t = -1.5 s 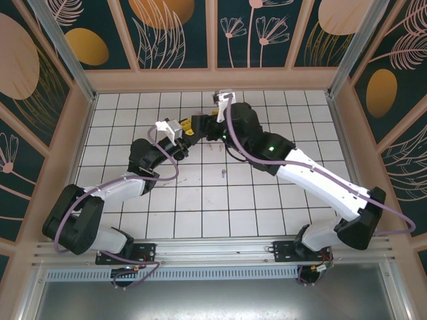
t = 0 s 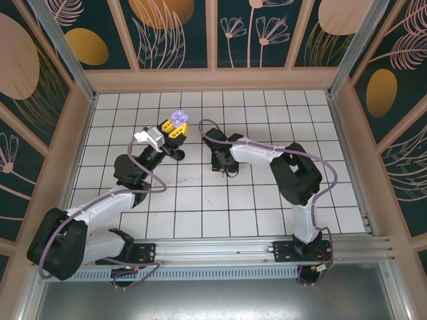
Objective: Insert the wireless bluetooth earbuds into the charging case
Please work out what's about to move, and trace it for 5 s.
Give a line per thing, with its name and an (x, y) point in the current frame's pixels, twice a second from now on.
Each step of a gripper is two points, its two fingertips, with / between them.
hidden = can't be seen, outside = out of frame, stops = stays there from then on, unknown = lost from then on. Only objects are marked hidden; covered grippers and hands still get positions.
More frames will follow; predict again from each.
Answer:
purple charging case: (179, 118) (179, 118) (179, 118) (179, 118) (180, 119) (186, 120) (193, 120) (195, 120) (196, 121) (197, 121) hidden
robot's left gripper: (181, 120)/(185, 123) (181, 120)/(185, 123) (181, 120)/(185, 124) (182, 121)/(185, 124) (182, 121)/(186, 125) (187, 122)/(190, 125) (195, 122)/(198, 126) (199, 122)/(202, 126) stops
robot's right gripper: (219, 167)/(228, 168) (218, 169)/(226, 170) (219, 171)/(226, 171) (220, 171)/(226, 172) (222, 170)/(225, 170) (220, 128)/(224, 129) (219, 99)/(223, 99) (200, 109)/(204, 108) (200, 112)/(204, 112) (201, 115)/(204, 114) (200, 119)/(205, 118)

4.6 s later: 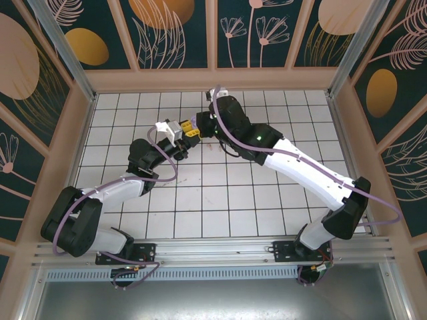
purple charging case: (197, 121) hidden (199, 121) (203, 126) (207, 132) (204, 141) (197, 167) (196, 174) (195, 176) stops
robot's left gripper: (200, 123)/(202, 127) (200, 124)/(203, 128) (200, 122)/(203, 126) (205, 129)/(207, 133) (209, 134)/(211, 138) (205, 137)/(208, 138) (197, 170)/(200, 170) (194, 179)/(199, 178) (182, 175)/(190, 175) (175, 142)/(187, 143) (157, 115)/(179, 114)
robot's right gripper: (200, 116)/(204, 116) (199, 119)/(208, 117) (203, 104)/(219, 104) (203, 105)/(211, 105) (211, 124)/(215, 124) (239, 135)/(247, 136) (240, 150)/(250, 152) (238, 149)/(251, 152) (237, 148)/(251, 151) (224, 137)/(242, 140) (210, 133)/(227, 132)

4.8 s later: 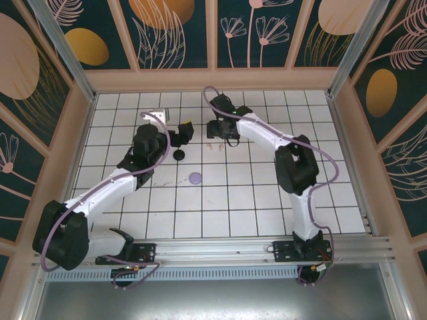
robot's left gripper: (167, 121)/(188, 122) (151, 111)/(171, 108) (154, 108)/(173, 104) (155, 106)/(173, 103) (159, 107)/(176, 105) (164, 112)/(181, 110) (174, 128)/(187, 127) (192, 134)/(202, 134) (204, 132)/(210, 132) (209, 128)/(214, 128) (211, 126)/(215, 126)
robot's right gripper: (213, 134)/(230, 134) (209, 131)/(225, 128) (210, 134)/(225, 130) (210, 136)/(222, 132) (210, 136)/(221, 133) (211, 134)/(220, 132) (215, 124)/(225, 126) (221, 121)/(228, 128) (214, 119)/(221, 128) (211, 120)/(218, 129) (209, 122)/(216, 130)

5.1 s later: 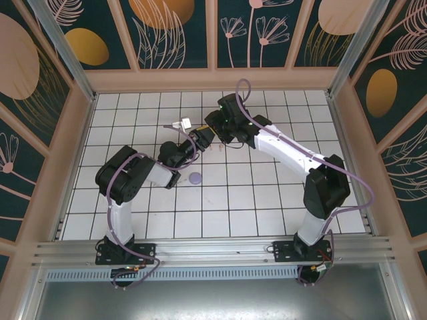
robot's left gripper: (212, 125)/(215, 126) (213, 125)/(214, 126) (213, 128)/(215, 128) (223, 132)/(224, 133) (227, 138)/(228, 139) stops
robot's right gripper: (209, 122)/(216, 130) (209, 121)/(216, 129) (226, 102)/(237, 116) (238, 127)/(251, 131) (231, 134)/(241, 133) (230, 137)/(240, 136) (241, 142)/(249, 142) (237, 142)/(243, 141) (236, 140)/(241, 139) (233, 139)/(238, 138) (233, 137)/(236, 137)

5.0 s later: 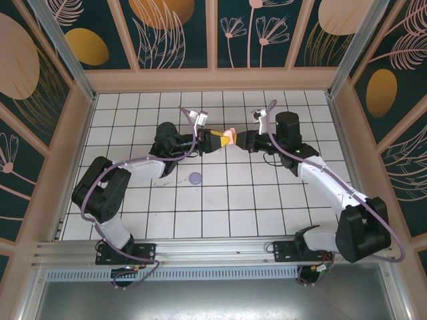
pink charging case: (229, 136) (230, 134) (235, 129) (238, 133) (231, 139) (227, 141) (224, 138) (216, 128) (207, 117) (189, 111) (180, 107)
robot's left gripper: (228, 138)/(229, 139) (228, 136)/(229, 138) (226, 130)/(231, 137) (225, 131)/(230, 140) (225, 141)/(227, 150) (225, 141)/(227, 149) (226, 142)/(227, 148) (227, 143)/(228, 145) (210, 121)/(212, 124) (189, 114)/(193, 116) (173, 106)/(177, 108)
robot's right gripper: (233, 137)/(236, 137) (233, 136)/(234, 136) (241, 131)/(241, 131) (246, 133)/(247, 133) (237, 139)/(238, 139) (233, 141)/(233, 141) (232, 140)/(232, 140) (230, 137)/(239, 132) (237, 127)/(248, 122) (224, 140)/(234, 139) (205, 140)/(214, 138)

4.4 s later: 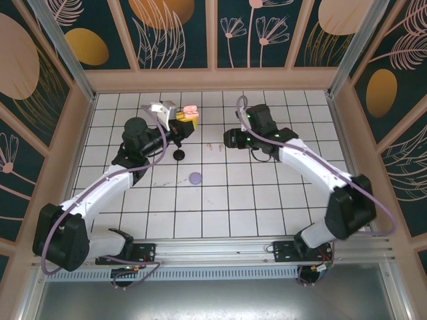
pink charging case: (190, 111) (182, 108) (174, 105) (171, 104) (171, 103) (172, 102) (174, 101) (180, 106) (190, 115) (202, 118) (204, 118)
robot's left gripper: (193, 115)/(196, 118) (175, 107)/(179, 109) (173, 106)/(176, 107) (175, 107)/(178, 109) (175, 107)/(178, 108) (174, 106)/(178, 108) (176, 106)/(179, 107) (179, 105)/(182, 107) (193, 119)/(196, 122) (204, 121)/(208, 125) (208, 117)/(211, 121)
robot's right gripper: (226, 138)/(236, 137) (209, 139)/(218, 137) (205, 144)/(213, 141) (205, 145)/(213, 143) (206, 146)/(212, 144) (207, 146)/(212, 145) (207, 145)/(211, 144) (210, 121)/(213, 121) (226, 100)/(230, 100) (223, 101)/(226, 100) (213, 112)/(216, 110)

